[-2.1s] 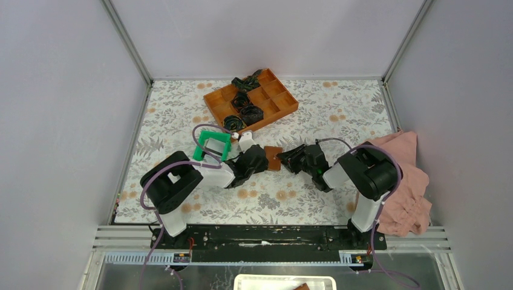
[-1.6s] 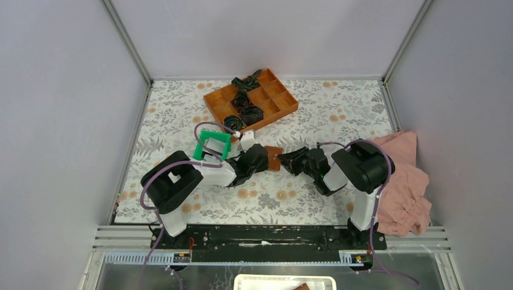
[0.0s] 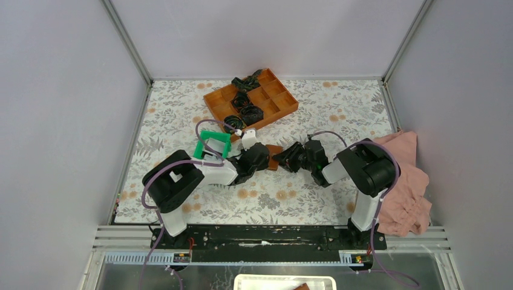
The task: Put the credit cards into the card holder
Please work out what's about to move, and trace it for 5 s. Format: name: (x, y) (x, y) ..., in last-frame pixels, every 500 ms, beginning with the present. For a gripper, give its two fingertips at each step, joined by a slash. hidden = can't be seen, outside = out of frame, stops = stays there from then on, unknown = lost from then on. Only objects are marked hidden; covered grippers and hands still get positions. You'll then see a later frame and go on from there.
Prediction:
robot's right gripper: (272, 158)/(275, 162) (269, 168)/(272, 173) (279, 170)/(284, 175) (284, 166)/(290, 171) (287, 157)/(291, 164) (286, 153)/(289, 160) (285, 150)/(288, 158) (282, 147)/(286, 154) (284, 150)/(290, 156) (295, 150)/(302, 155) (290, 147)/(295, 152)

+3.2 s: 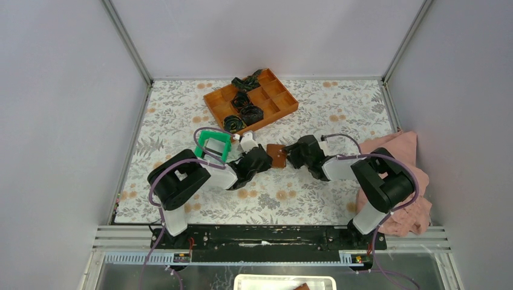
robot's right gripper: (284, 148)/(287, 156) (282, 148)/(287, 154) (289, 150)/(295, 156) (294, 149)/(300, 154) (287, 147)/(292, 152) stops

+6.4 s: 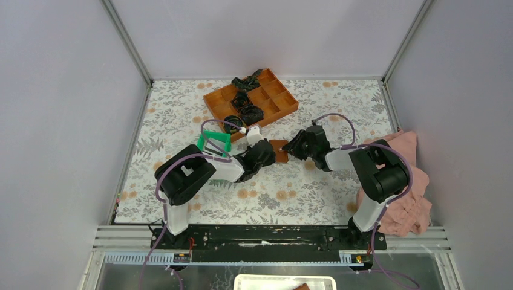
robot's left gripper: (269, 156)/(273, 155) (270, 156)/(273, 155) (270, 155)/(273, 154) (268, 155)/(273, 154) (263, 156)/(270, 154) (257, 158)/(264, 156) stops
robot's right gripper: (284, 152)/(287, 154) (284, 152)/(288, 155) (285, 154)/(288, 156) (284, 155)/(287, 157) (280, 158)/(283, 160) (279, 159)/(281, 161) (279, 164)/(283, 166) (279, 163)/(284, 167) (279, 154)/(284, 159) (274, 151)/(279, 155) (274, 152)/(278, 156)

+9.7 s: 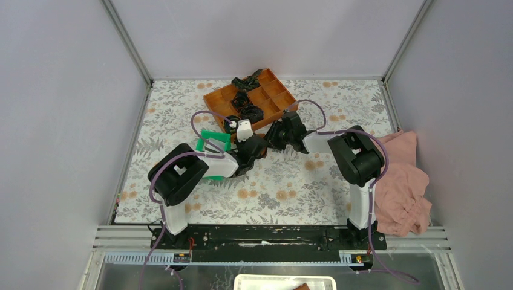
brown leather card holder: (260, 145) (259, 147) (257, 148) (256, 150) (255, 152) (254, 154) (253, 155) (252, 157) (251, 159) stops
robot's left gripper: (249, 150)/(255, 148) (247, 149)/(253, 147) (245, 147)/(251, 146) (244, 147)/(250, 146) (242, 147)/(248, 146) (237, 159)/(247, 158) (232, 166)/(245, 164) (228, 173)/(240, 169) (231, 169)/(242, 165) (233, 167)/(241, 164) (237, 166)/(243, 163)
robot's right gripper: (260, 145)/(265, 147) (257, 144)/(262, 146) (255, 142)/(260, 144) (255, 142)/(259, 144) (251, 140)/(255, 141) (247, 150)/(252, 151) (247, 158)/(252, 159) (247, 159)/(253, 160) (248, 160)/(253, 161) (250, 164)/(256, 164) (251, 163)/(256, 164)

